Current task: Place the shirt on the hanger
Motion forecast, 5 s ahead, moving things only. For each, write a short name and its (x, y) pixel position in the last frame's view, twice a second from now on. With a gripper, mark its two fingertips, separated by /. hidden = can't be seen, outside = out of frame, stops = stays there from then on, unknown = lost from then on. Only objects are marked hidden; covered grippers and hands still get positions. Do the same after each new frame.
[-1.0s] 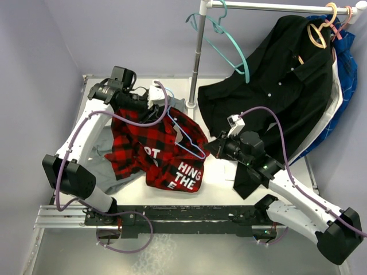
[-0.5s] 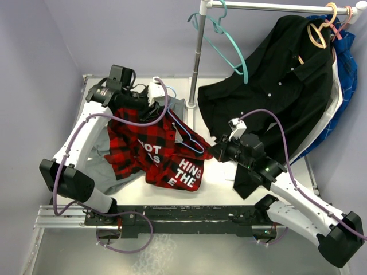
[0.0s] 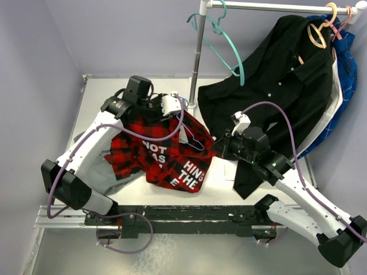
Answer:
red and black plaid shirt: (162, 149) (162, 148) (160, 143) (161, 139) (162, 121) (162, 109) (160, 139) (155, 145) stops
light blue wire hanger: (181, 124) (186, 117) (178, 113) (178, 109) (165, 81) (157, 65) (170, 109) (171, 123) (172, 127) stops
robot's left gripper: (165, 110)/(166, 118) (173, 107)/(176, 115) (175, 108)/(177, 115) (174, 98)/(176, 106) (166, 67)/(171, 76) (151, 48)/(158, 59) (162, 96)/(166, 105) (165, 109)/(167, 118) (168, 113)/(168, 122) stops
robot's right gripper: (212, 146)/(212, 146) (190, 138)/(190, 138) (191, 124)/(191, 124) (184, 122)/(184, 122) (172, 78)/(172, 78) (166, 59)/(166, 59) (175, 130)/(175, 130) (190, 137)/(202, 122) (201, 169)/(209, 149) (194, 163)/(197, 151) (188, 152)/(188, 151)

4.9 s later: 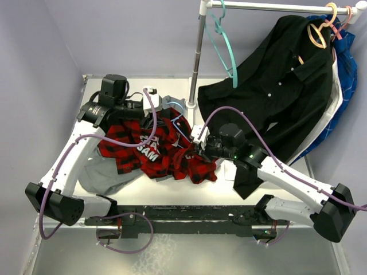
red and black plaid shirt: (155, 147) (156, 147) (160, 148) (163, 150) (164, 150) (168, 147) (178, 148) (197, 138) (211, 127) (235, 107) (245, 97)
light blue wire hanger: (172, 128) (172, 127) (172, 132) (177, 137) (182, 140) (196, 132) (221, 135) (242, 110) (257, 82) (278, 55) (283, 39)
robot's left gripper: (168, 114)/(169, 123) (168, 112)/(169, 121) (171, 117)/(171, 125) (159, 109)/(161, 132) (141, 112)/(147, 134) (124, 121)/(136, 138) (126, 103)/(140, 120) (128, 110)/(141, 126) (130, 112)/(143, 128) stops
robot's right gripper: (189, 152)/(189, 151) (187, 152)/(187, 151) (179, 146)/(179, 144) (189, 152)/(189, 152) (198, 153)/(198, 153) (207, 149)/(207, 149) (222, 158)/(222, 158) (248, 129)/(248, 129) (259, 98)/(259, 98) (280, 72)/(280, 72) (283, 58)/(283, 58)

